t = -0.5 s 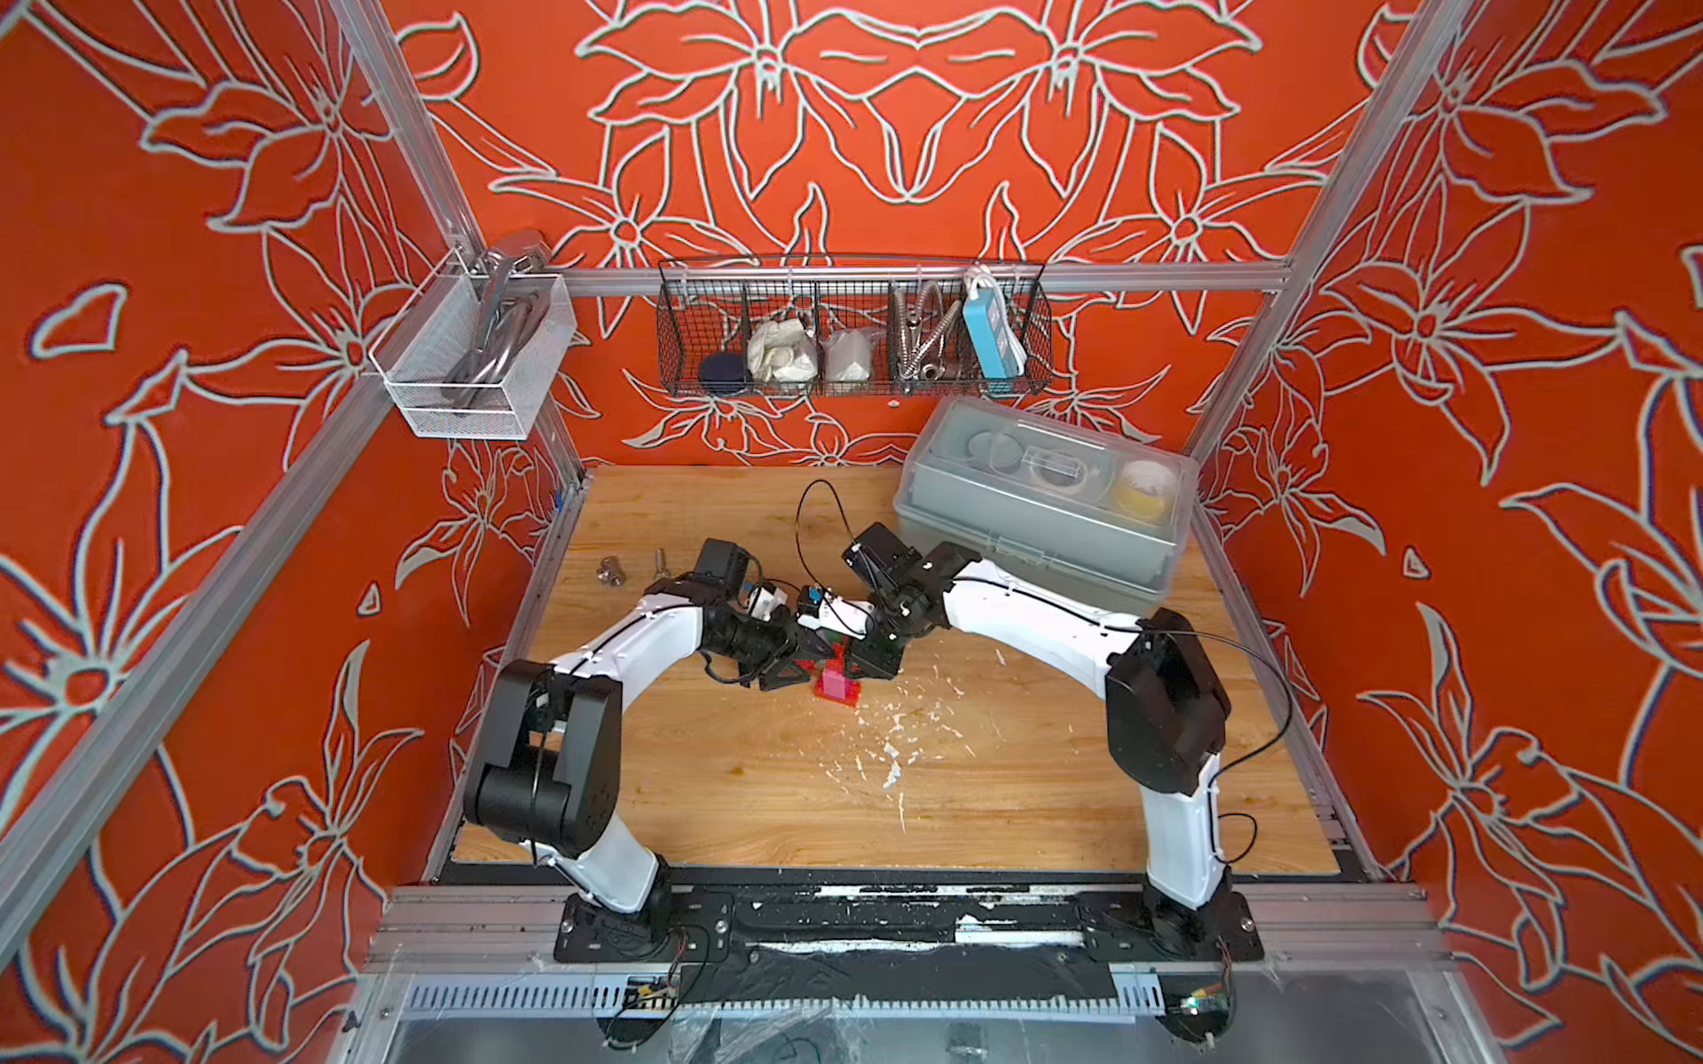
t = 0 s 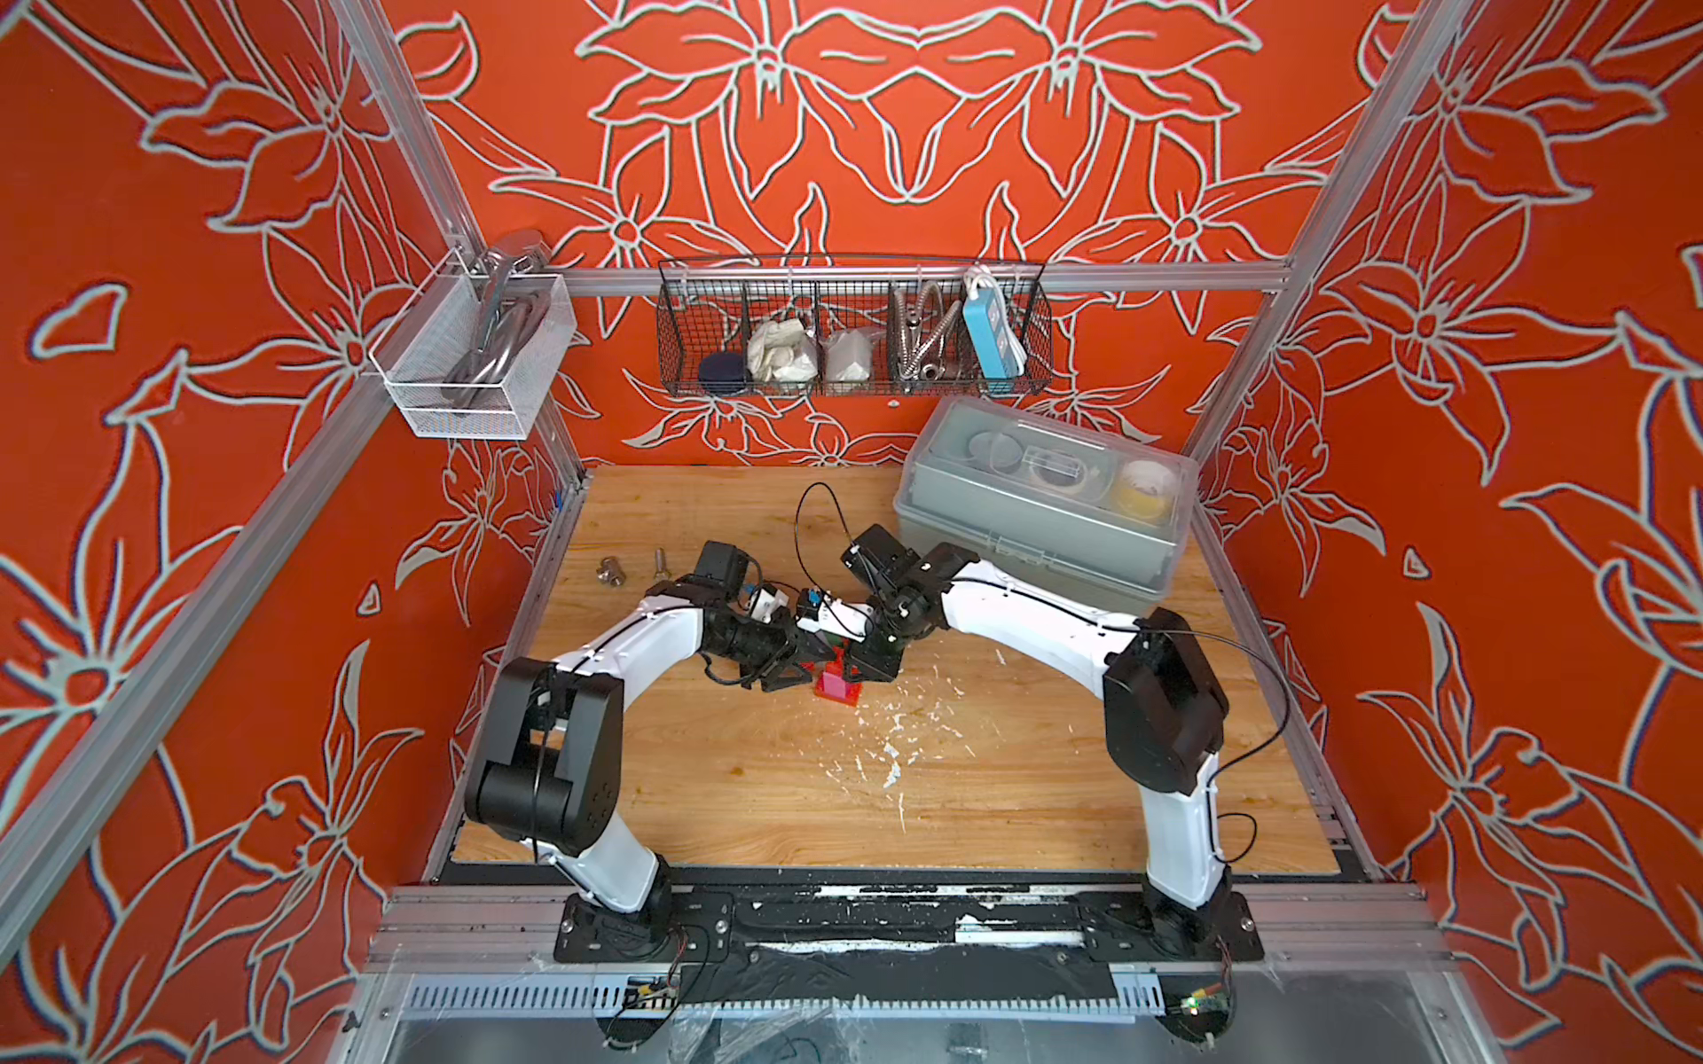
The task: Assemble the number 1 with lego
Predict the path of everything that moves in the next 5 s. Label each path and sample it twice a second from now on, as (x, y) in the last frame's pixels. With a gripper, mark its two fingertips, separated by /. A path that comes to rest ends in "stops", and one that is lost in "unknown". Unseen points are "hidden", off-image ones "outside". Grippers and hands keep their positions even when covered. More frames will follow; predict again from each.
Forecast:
robot's left gripper: (813, 677)/(832, 658) (814, 674)/(829, 660) (814, 675)/(828, 662) (818, 684)/(833, 667) (821, 682)/(831, 672) (814, 686)/(831, 669) (782, 699)/(807, 676) (754, 730)/(779, 706) stops
robot's right gripper: (846, 678)/(851, 660) (846, 679)/(852, 661) (846, 678)/(852, 661) (845, 679)/(851, 662) (845, 683)/(854, 659) (837, 672)/(849, 641) (834, 670)/(848, 634) (834, 672)/(851, 632) (825, 684)/(841, 649) (829, 675)/(838, 657) (868, 650)/(879, 645)

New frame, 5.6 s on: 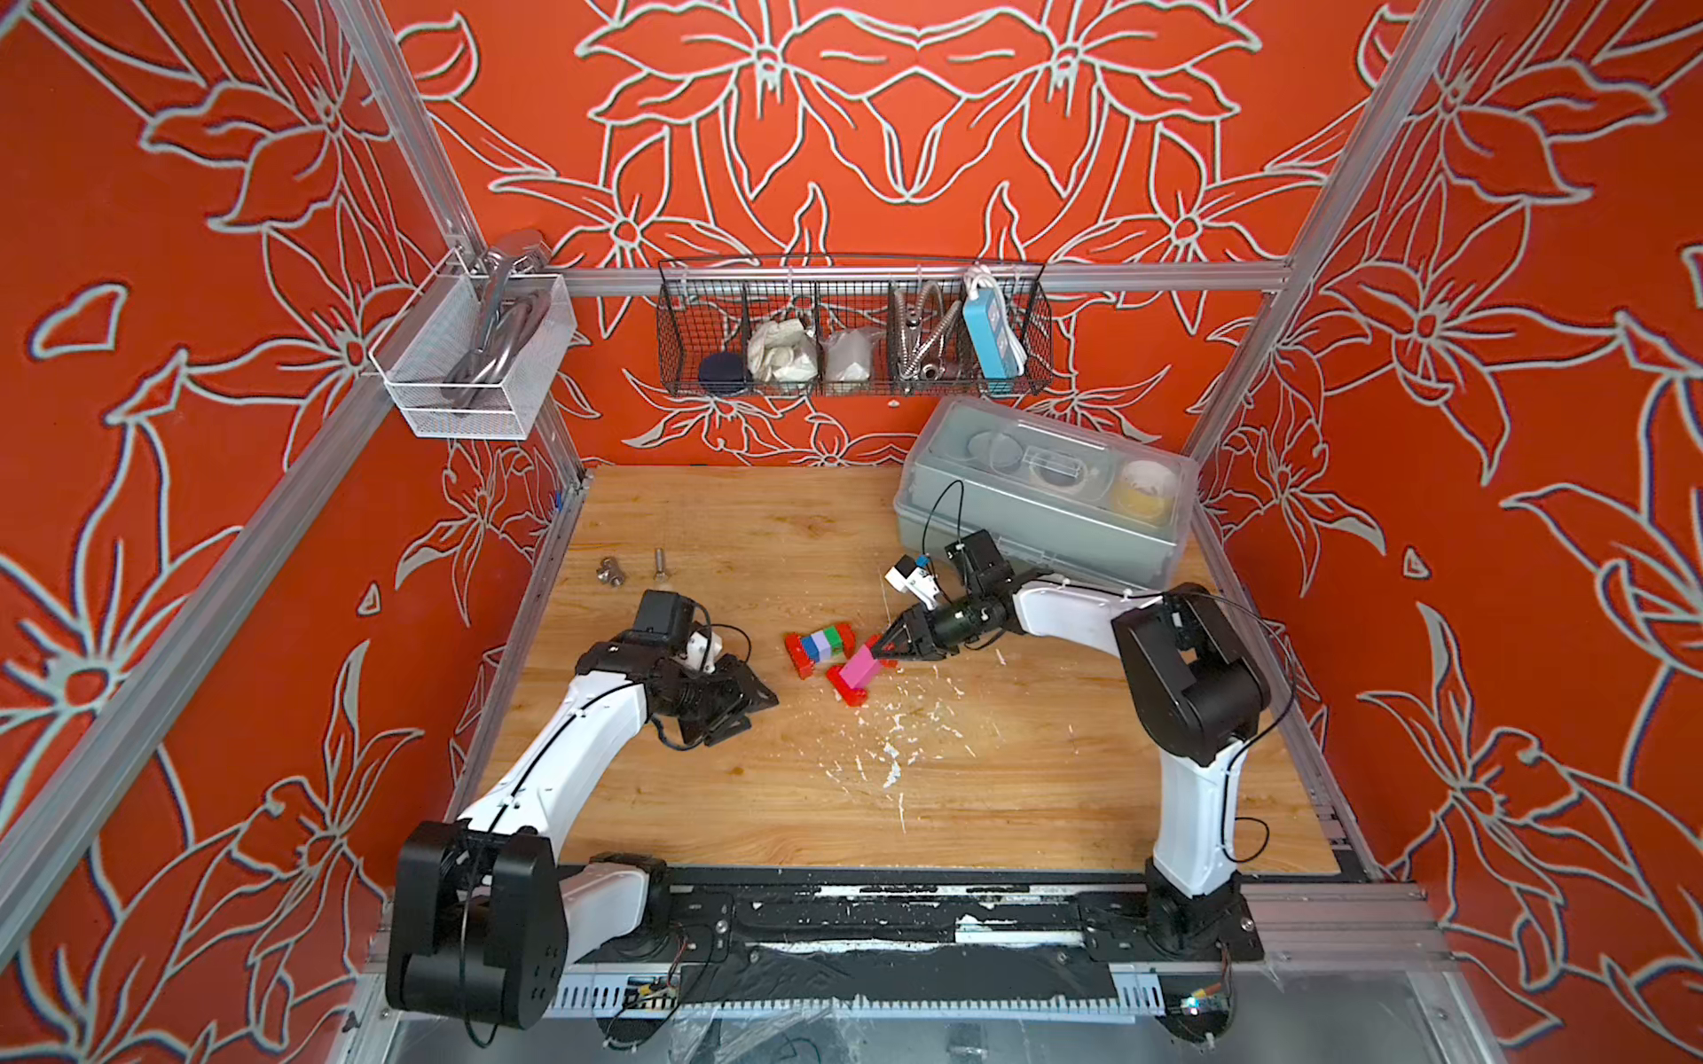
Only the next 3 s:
robot's left gripper: (751, 722)/(775, 701) (753, 720)/(776, 700) (718, 692)/(746, 679) (656, 660)/(705, 652) (669, 634)/(713, 630) (652, 638)/(714, 630) (650, 637)/(712, 629)
robot's right gripper: (874, 654)/(884, 655) (867, 662)/(887, 669) (928, 631)/(965, 624) (1077, 643)/(1146, 637) (1089, 635)/(1148, 632) (1087, 620)/(1153, 619) (1086, 618)/(1151, 616)

